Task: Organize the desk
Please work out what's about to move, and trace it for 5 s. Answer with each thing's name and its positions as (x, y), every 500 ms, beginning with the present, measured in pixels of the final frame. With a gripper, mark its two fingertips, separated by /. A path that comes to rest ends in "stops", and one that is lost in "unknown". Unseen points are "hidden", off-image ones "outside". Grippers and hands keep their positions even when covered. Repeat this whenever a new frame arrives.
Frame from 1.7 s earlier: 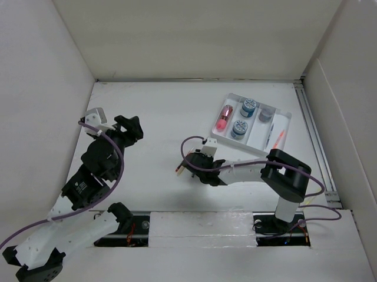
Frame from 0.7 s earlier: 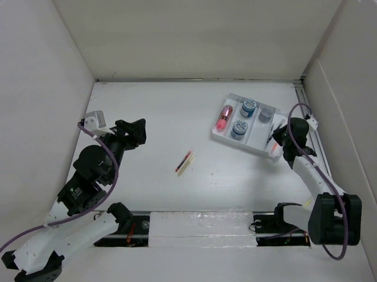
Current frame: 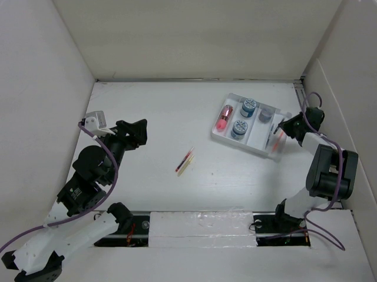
dark blue pen: (280, 125) hidden (281, 135) stops
yellow pen: (186, 165) (186, 165) (186, 165) (186, 165) (191, 165) (200, 164) (211, 161) (235, 147) (277, 131) (276, 135) (273, 134)
robot's right gripper: (279, 124)/(280, 125) (274, 118)/(274, 118) (194, 154)/(202, 154) (189, 161)/(195, 161) (186, 161)/(192, 161) (191, 161)/(194, 161) (210, 160)/(211, 160) (239, 138)/(240, 138) (277, 129)/(278, 130) (280, 125)/(283, 131) (259, 113)/(260, 114)

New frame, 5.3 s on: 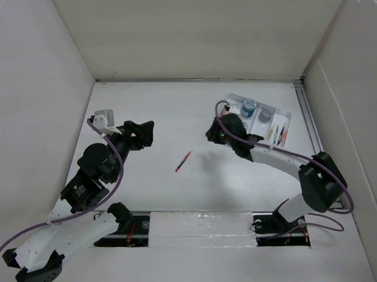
red pen: (184, 160) (184, 160) (184, 159) (195, 160) (274, 129) (276, 120) (275, 125) (274, 129) (274, 129) hidden (274, 129)
robot's left gripper: (135, 123)/(152, 121) (136, 122)/(153, 121) (136, 123)/(153, 122) (136, 123)/(153, 122) (135, 123)/(152, 122) (136, 123)/(153, 123) (136, 123)/(153, 122) (136, 123)/(153, 122) (136, 123)/(156, 123) (130, 124)/(151, 127) (122, 125)/(142, 129)
robot's right gripper: (206, 133)/(212, 135) (183, 152)/(194, 152) (187, 150)/(192, 150) (197, 149)/(198, 149) (282, 121)/(282, 122) (278, 116)/(279, 117) (283, 118)/(285, 122) (283, 110)/(288, 122) (266, 87)/(273, 93) (227, 113)/(227, 113) (215, 118)/(220, 114)

